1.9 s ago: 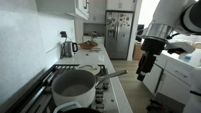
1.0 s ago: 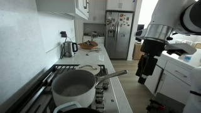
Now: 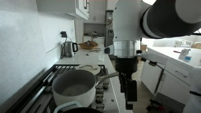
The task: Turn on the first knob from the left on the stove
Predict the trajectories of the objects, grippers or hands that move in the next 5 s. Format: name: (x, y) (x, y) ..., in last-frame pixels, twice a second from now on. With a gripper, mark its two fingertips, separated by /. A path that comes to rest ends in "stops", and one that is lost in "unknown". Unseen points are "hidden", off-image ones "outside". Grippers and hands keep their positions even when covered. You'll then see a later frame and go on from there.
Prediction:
gripper: (123, 93)/(129, 108) (117, 100)/outside (114, 108)/outside (114, 112)/outside (115, 109)/outside (113, 106)/outside (112, 104)/outside (111, 106)/outside outside outside outside

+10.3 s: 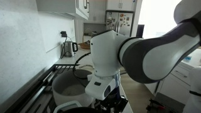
gripper: outside outside outside outside outside outside/(128, 108) outside/(127, 102) (103, 109)/(125, 99) (107, 99)/(133, 96) (108, 92)/(137, 99) (109, 77)/(135, 92)

